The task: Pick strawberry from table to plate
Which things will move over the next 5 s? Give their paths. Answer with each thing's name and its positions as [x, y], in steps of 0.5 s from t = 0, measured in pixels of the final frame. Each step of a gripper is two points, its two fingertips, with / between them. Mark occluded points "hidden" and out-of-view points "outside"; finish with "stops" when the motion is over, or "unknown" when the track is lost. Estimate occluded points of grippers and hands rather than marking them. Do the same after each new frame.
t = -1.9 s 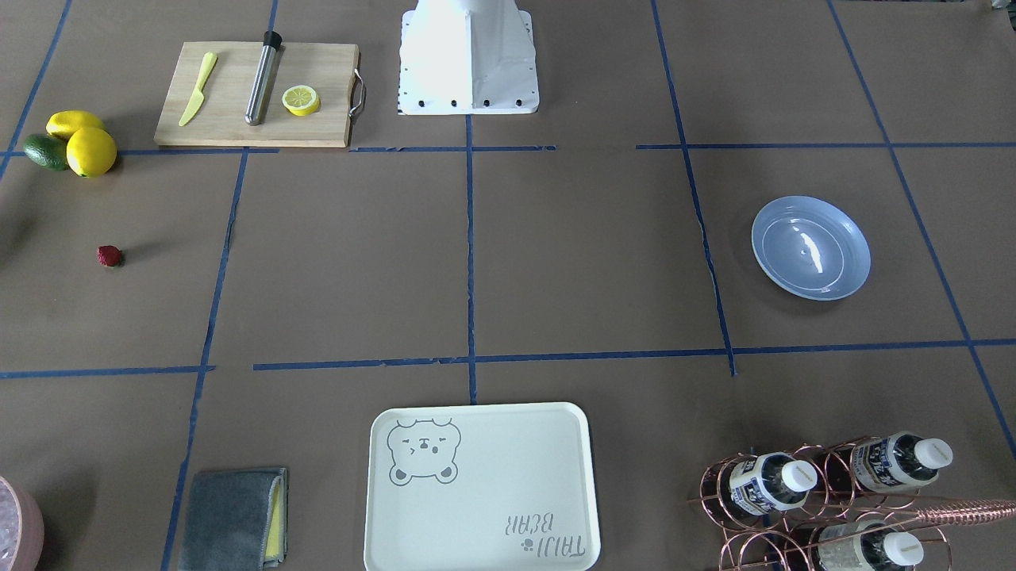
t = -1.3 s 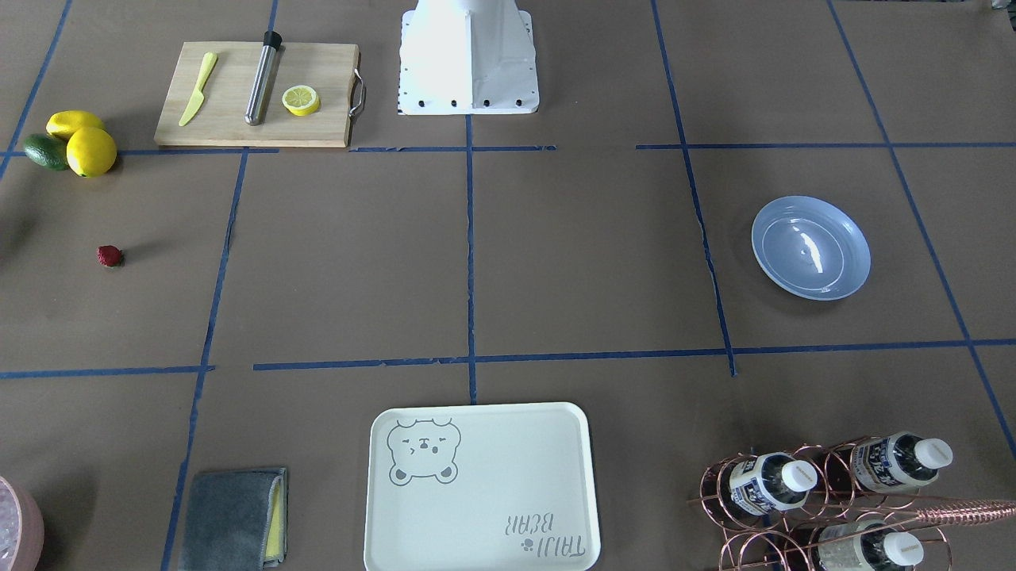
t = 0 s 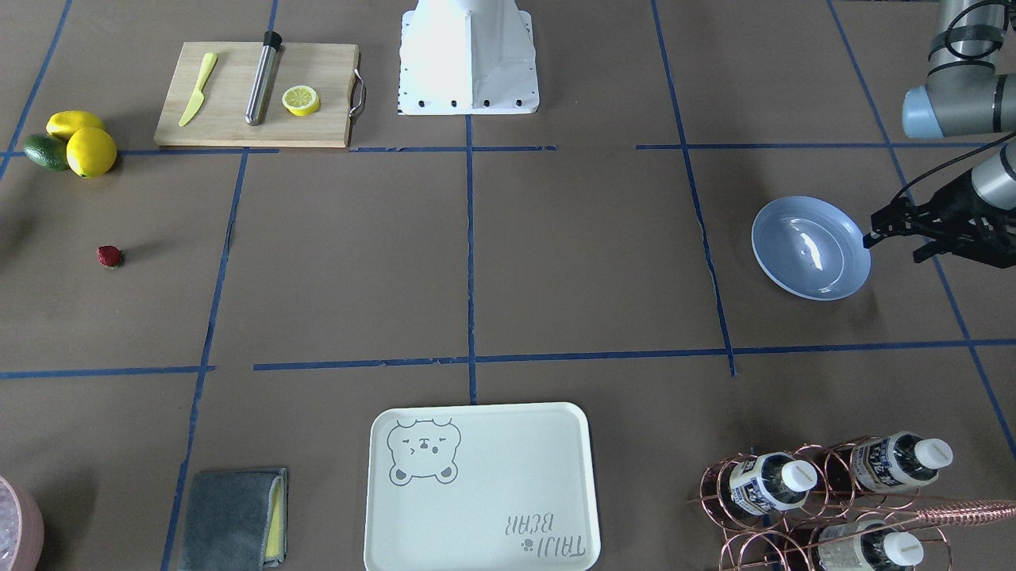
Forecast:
blue plate: [811, 247] [811, 247] [775, 250] [706, 254] [590, 242] [457, 224] [457, 230] [461, 236] stops
robot's left gripper: [912, 259]/[865, 245] [876, 266]/[835, 259] [854, 266]/[843, 264] [784, 263]/[781, 262] [599, 240]/[596, 239] [511, 225]/[508, 225] [509, 233]/[507, 232] [513, 238]/[511, 238] [536, 234]/[518, 232] [552, 226]/[514, 220] [552, 225]/[514, 219]
robot's right gripper: outside outside outside outside outside outside outside outside outside outside [94, 236]/[36, 244]

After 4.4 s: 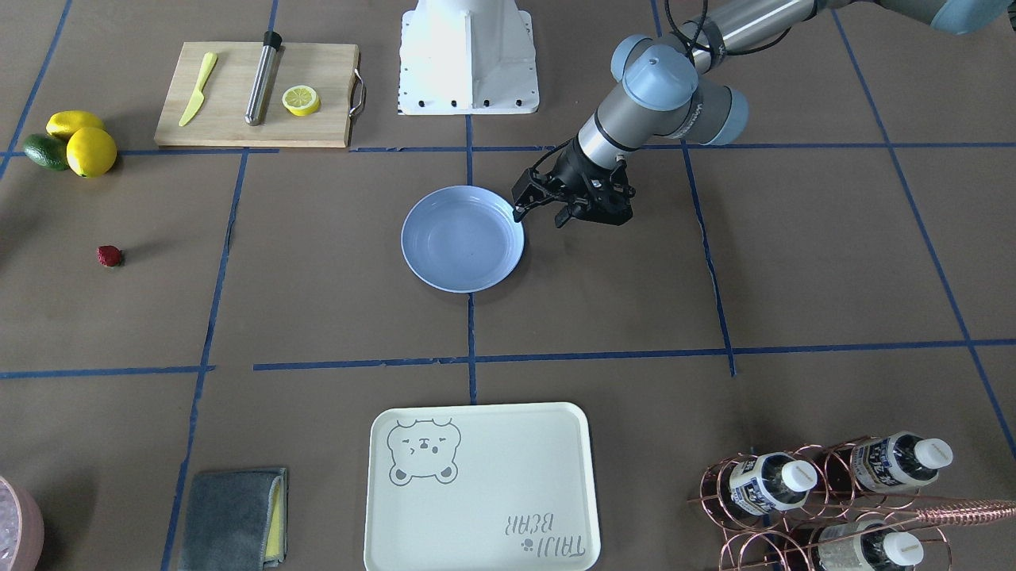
red strawberry: [110, 255] [110, 255] [110, 255] [121, 255] [154, 255] [188, 255] [275, 248] [382, 237] [462, 236] stops
robot's left gripper: [552, 226]/[514, 220] [552, 225]/[514, 219] [553, 226]/[514, 219] [553, 226]/[514, 219] [554, 226]/[514, 220] [553, 225]/[513, 218] [548, 217]/[507, 208] [552, 213]/[510, 202] [562, 208]/[518, 197] [563, 209]/[519, 198] [568, 213]/[523, 202]
robot's right gripper: outside [82, 235]/[24, 243] [119, 247]/[66, 252] [121, 253]/[81, 257] [120, 259]/[96, 261] [138, 257]/[118, 259] [297, 249]/[280, 249] [445, 231]/[428, 229] [477, 242]/[460, 239] [475, 249]/[458, 246] [478, 242]/[434, 234]

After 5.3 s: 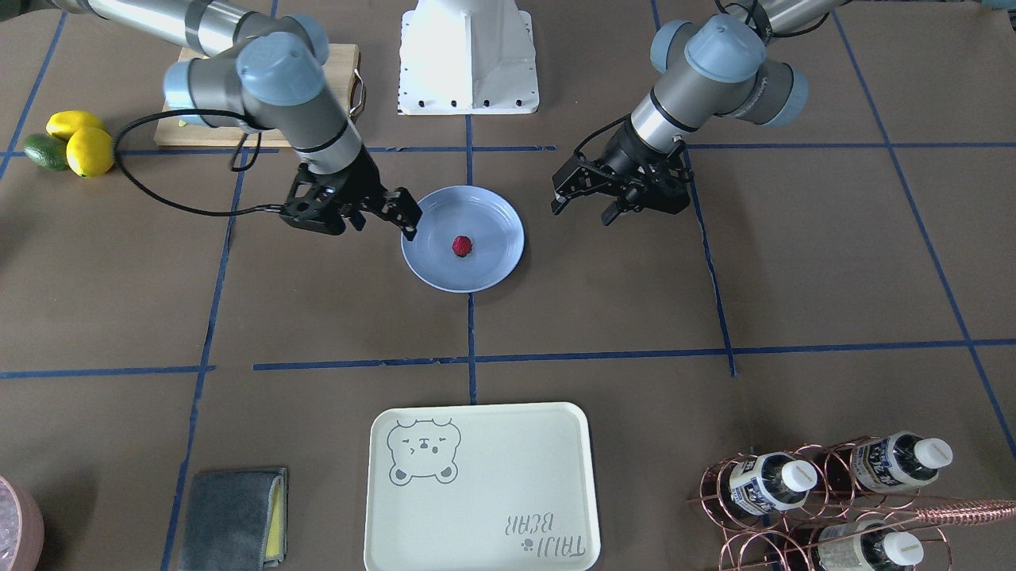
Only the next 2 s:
robot's left gripper: [602, 225]/[555, 214] [721, 252]/[671, 237] [904, 257]/[843, 236] outside/[1006, 216] outside
robot's right gripper: [410, 237]/[362, 229] [220, 234]/[165, 232] [24, 235]/outside outside outside

